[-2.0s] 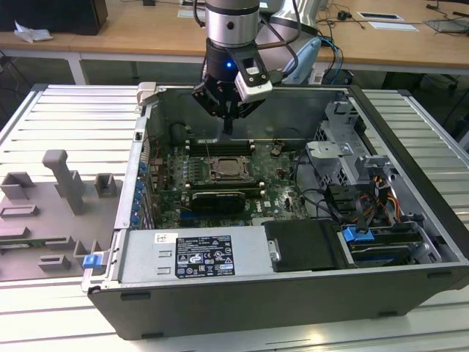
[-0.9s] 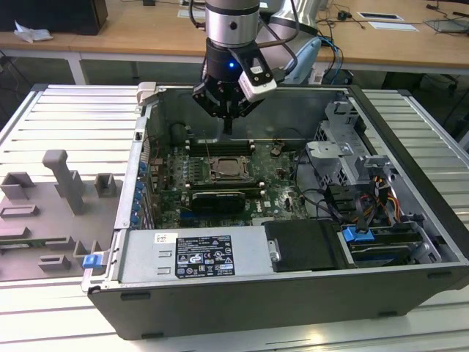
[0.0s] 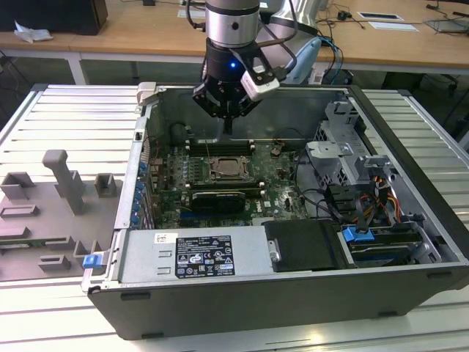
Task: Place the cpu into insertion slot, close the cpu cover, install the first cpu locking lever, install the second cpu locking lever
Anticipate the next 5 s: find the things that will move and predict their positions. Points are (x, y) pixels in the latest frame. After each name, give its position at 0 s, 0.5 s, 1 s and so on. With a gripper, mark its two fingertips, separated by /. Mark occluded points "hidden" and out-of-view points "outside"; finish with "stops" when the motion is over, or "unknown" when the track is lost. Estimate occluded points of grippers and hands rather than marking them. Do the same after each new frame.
gripper: (228, 134)/(228, 134) (228, 134)/(227, 134) (227, 134)/(227, 134) (225, 134)/(225, 134) (222, 134)/(222, 135) (218, 135)/(218, 135) (217, 135)/(216, 135) (214, 136)/(213, 136) (211, 139)/(211, 139) (210, 140)/(209, 140) (208, 141)/(208, 141)

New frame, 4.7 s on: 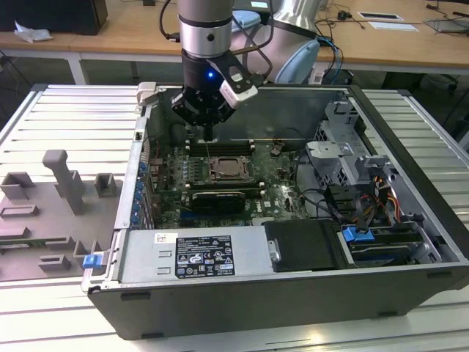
gripper: (208, 141)/(208, 141) (207, 142)/(207, 142) (206, 143)/(206, 143) (206, 143)/(206, 143) (206, 143)/(206, 143) (205, 144)/(205, 144) (201, 146)/(201, 146) (199, 147)/(198, 147) stops

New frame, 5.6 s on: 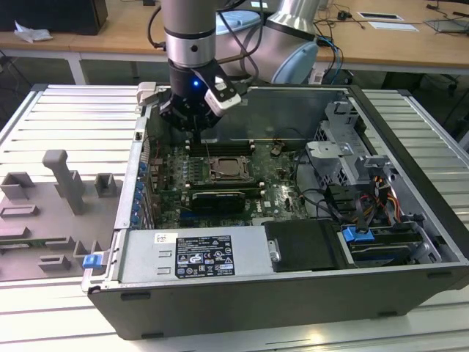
metal CPU locking lever: (207, 144) (212, 146) (216, 148) (221, 150) stops
gripper: (197, 145)/(197, 146) (198, 143)/(198, 143) (205, 142)/(204, 142) (208, 142)/(208, 142) (210, 142)/(210, 142) (214, 143)/(214, 143) (216, 144)/(215, 144) (221, 147)/(220, 147) (223, 148)/(223, 148) stops

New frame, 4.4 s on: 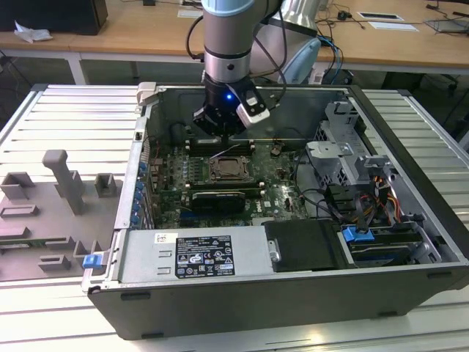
gripper: (224, 149)/(224, 149) (225, 149)/(224, 149) (225, 149)/(225, 149) (227, 149)/(227, 149) (231, 149)/(230, 149) (233, 150)/(233, 150) (234, 151)/(234, 151) (235, 153)/(234, 153) stops

